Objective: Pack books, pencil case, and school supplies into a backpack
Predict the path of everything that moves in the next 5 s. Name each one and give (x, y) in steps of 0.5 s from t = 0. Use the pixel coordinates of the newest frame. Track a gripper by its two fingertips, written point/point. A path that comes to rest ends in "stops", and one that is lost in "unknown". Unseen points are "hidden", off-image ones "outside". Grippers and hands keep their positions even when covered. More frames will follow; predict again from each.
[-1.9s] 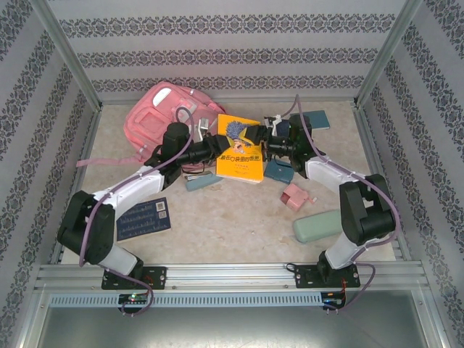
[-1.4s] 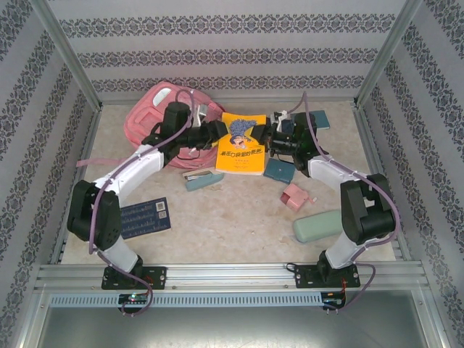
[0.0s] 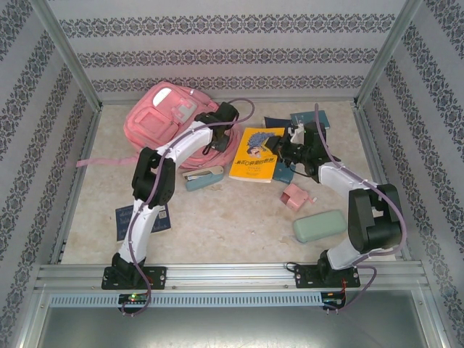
pink backpack: (182, 126) (181, 127) (181, 130) (188, 130) (193, 131) (196, 132) (196, 132) (195, 132) (192, 133) (181, 132) (176, 133)
yellow book: (257, 154) (252, 160) (240, 157) (226, 146) hidden hidden hidden hidden hidden hidden hidden
robot's left gripper: (211, 141)/(223, 146) (215, 139)/(215, 139) (203, 113)/(203, 113) (203, 107)/(203, 107) (210, 105)/(210, 105) (212, 105)/(213, 105) (211, 107)/(211, 106) (211, 107)/(212, 107) (205, 109)/(206, 109) (199, 120)/(202, 120) (201, 130)/(212, 128)
robot's right gripper: (262, 143)/(263, 146) (256, 149)/(257, 152) (242, 145)/(243, 147) (228, 134)/(229, 136) (197, 125)/(198, 128) (187, 125)/(193, 131) (197, 128)/(209, 138) (206, 135)/(207, 135) (205, 138)/(210, 141) (253, 131)/(260, 135) (278, 140)/(285, 144)

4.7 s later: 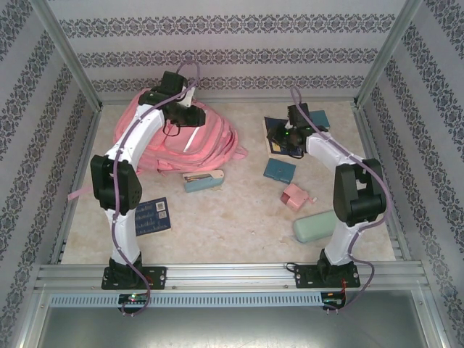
navy book with yellow label: (282, 137) (282, 137) (270, 147) (269, 149) (268, 150) (266, 151) (262, 150) (259, 149) (263, 149) (263, 145) (252, 140)
robot's left gripper: (197, 121)/(206, 121) (209, 130)/(219, 128) (231, 139)/(241, 135) (250, 147)/(259, 143) (252, 160)/(258, 158) (252, 161)/(257, 159) (251, 161)/(257, 160) (250, 161)/(255, 160) (248, 160)/(256, 159) (215, 124)/(227, 126) (208, 144)/(218, 148)
robot's right gripper: (270, 135)/(277, 139) (275, 144)/(281, 147) (251, 160)/(258, 163) (270, 145)/(281, 150) (275, 146)/(287, 151) (272, 152)/(284, 156) (272, 152)/(279, 155) (261, 147)/(266, 150) (270, 153)/(271, 154) (272, 145)/(273, 146) (265, 147)/(266, 148)

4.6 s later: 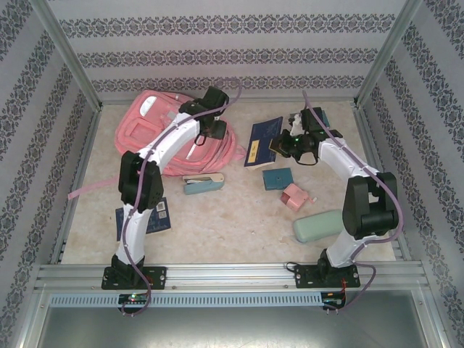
navy book with yellow label: (263, 144) (249, 139) (235, 135) (224, 131) hidden hidden hidden hidden hidden hidden hidden
robot's left gripper: (211, 130)/(223, 133) (210, 146)/(214, 147) (202, 128)/(203, 128) (195, 115)/(195, 115) (189, 104)/(189, 104) (189, 101)/(189, 100) (189, 102)/(190, 102) (190, 105)/(190, 105) (190, 125)/(191, 125) (198, 136)/(198, 136) (199, 137)/(199, 137)
robot's right gripper: (270, 146)/(271, 147) (264, 147)/(265, 148) (255, 139)/(256, 141) (231, 134)/(232, 135) (211, 130)/(212, 131) (187, 126)/(188, 127) (174, 131)/(175, 132) (185, 133)/(193, 141) (234, 136)/(244, 142) (292, 126)/(293, 127) (304, 119)/(305, 119)

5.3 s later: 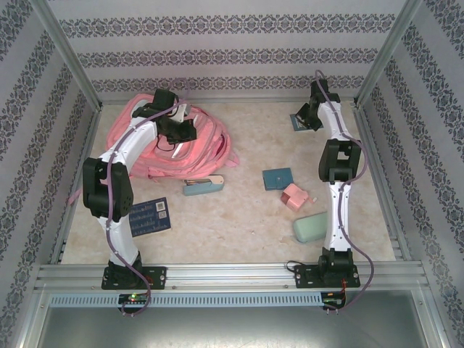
teal notebook: (310, 121) (287, 139) (262, 162) (252, 171) (252, 170) (252, 170) (251, 170) (248, 171) (241, 170) (256, 161) (264, 155)
robot's left gripper: (199, 137)/(199, 137) (199, 138)/(199, 138) (199, 141)/(200, 141) (210, 148)/(217, 147) (210, 161)/(217, 159) (232, 172)/(239, 171) (234, 178)/(241, 178) (233, 183)/(237, 182) (228, 186)/(233, 185) (231, 182)/(235, 182) (217, 138)/(229, 140)
robot's right gripper: (303, 123)/(304, 123) (280, 141)/(281, 141) (251, 170)/(251, 170) (251, 160)/(252, 160) (256, 160)/(263, 163) (262, 158)/(272, 162) (263, 157)/(274, 161) (253, 158)/(261, 162) (248, 153)/(253, 157) (247, 167)/(250, 168) (263, 153)/(266, 155)

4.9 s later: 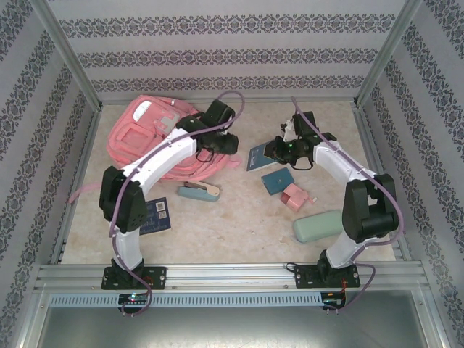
pink backpack: (169, 138) (168, 138) (168, 138) (163, 138) (164, 139) (169, 137) (176, 134) (180, 133) (181, 133) (181, 137) (181, 142)
teal notebook: (265, 154) (259, 155) (253, 156) (235, 147) (221, 139) (211, 141) hidden hidden hidden hidden hidden
robot's left gripper: (225, 147)/(236, 149) (195, 150)/(208, 154) (201, 152)/(202, 152) (164, 116)/(164, 116) (166, 117)/(166, 117) (182, 113)/(183, 113) (190, 108)/(190, 108) (194, 107)/(195, 107) (194, 108)/(194, 108) (190, 119)/(198, 115) (142, 156)/(159, 146)
robot's right gripper: (264, 153)/(267, 155) (258, 155)/(261, 157) (254, 155)/(257, 156) (235, 147)/(238, 149) (215, 133)/(217, 135) (213, 142)/(216, 144) (196, 128)/(198, 130) (169, 121)/(174, 127) (191, 127)/(200, 135) (219, 139)/(228, 146) (203, 170)/(215, 171)

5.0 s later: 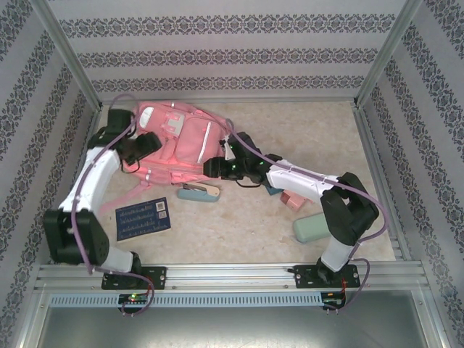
navy book with QR code: (143, 219) (154, 217) (165, 215) (173, 214) (175, 215) (177, 215) (178, 214) (180, 213) stops
robot's left gripper: (145, 154)/(161, 145) (121, 204)/(136, 189) (141, 206)/(152, 194) (179, 200)/(191, 193) (164, 203)/(178, 194) (158, 227)/(168, 220) (164, 221)/(170, 217) (166, 220)/(171, 216) (166, 220)/(171, 216) (168, 218)/(173, 214) (169, 217)/(174, 213)
robot's right gripper: (204, 169)/(216, 170) (189, 177)/(200, 177) (189, 178)/(201, 178) (190, 179)/(201, 179) (190, 191)/(199, 190) (189, 206)/(198, 203) (197, 204)/(207, 200) (190, 209)/(201, 204) (188, 211)/(199, 206) (183, 214)/(189, 213) (181, 209)/(187, 208)

